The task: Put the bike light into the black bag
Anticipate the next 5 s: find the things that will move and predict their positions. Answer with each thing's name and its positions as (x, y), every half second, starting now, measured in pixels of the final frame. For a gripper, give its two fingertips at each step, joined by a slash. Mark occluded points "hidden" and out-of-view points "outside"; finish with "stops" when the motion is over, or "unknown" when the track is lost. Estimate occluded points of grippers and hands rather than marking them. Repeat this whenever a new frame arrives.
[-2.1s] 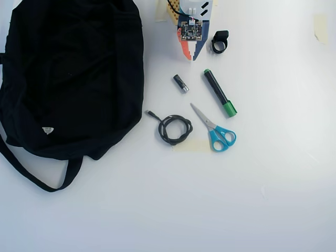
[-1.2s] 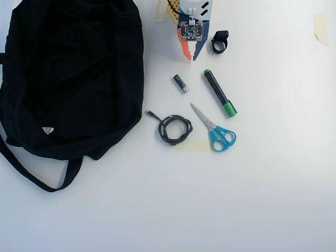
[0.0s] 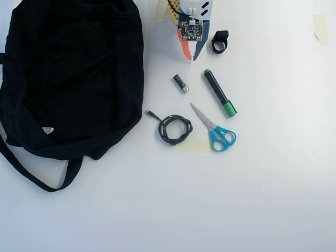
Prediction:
orange and blue gripper: (191, 59)/(194, 60) (203, 82)/(207, 83) (215, 105)/(221, 106) (217, 132)/(223, 133) (213, 161)/(219, 162) (211, 156)/(217, 157) (210, 128)/(216, 128) (210, 100)/(215, 98) (212, 85)/(217, 83) (221, 68)/(225, 66) (226, 52)/(231, 51)

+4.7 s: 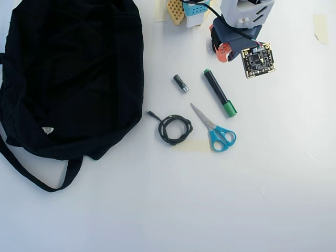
orange and blue gripper: (226, 59)/(230, 57) (227, 48)/(231, 47) (227, 38)/(231, 37) (233, 34)/(237, 34) (232, 37)/(236, 37) (227, 41)/(231, 41) (217, 40)/(228, 43) (205, 38)/(226, 44) (192, 34)/(225, 45) (189, 33)/(223, 47) (189, 38)/(221, 49)

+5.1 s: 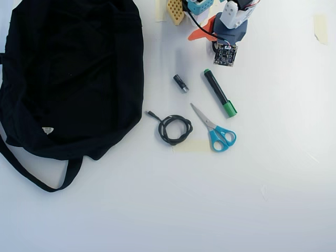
black bike light with strap: (220, 41) hidden hidden hidden (264, 44) (229, 62) (183, 77) (120, 65) (76, 52) (68, 48) (68, 48)
orange and blue gripper: (188, 39)/(221, 49) (217, 49)/(221, 50) (222, 50)/(226, 51) (231, 50)/(235, 50) (249, 47)/(253, 47) (219, 67)/(224, 66) (172, 75)/(177, 76) (110, 56)/(114, 59) (69, 46)/(72, 49) (154, 66)/(160, 68) (189, 51)/(195, 52)

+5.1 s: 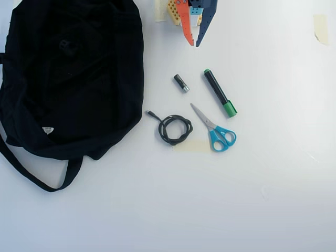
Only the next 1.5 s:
orange and blue gripper: (192, 45)/(197, 47) (187, 59)/(192, 60) stops

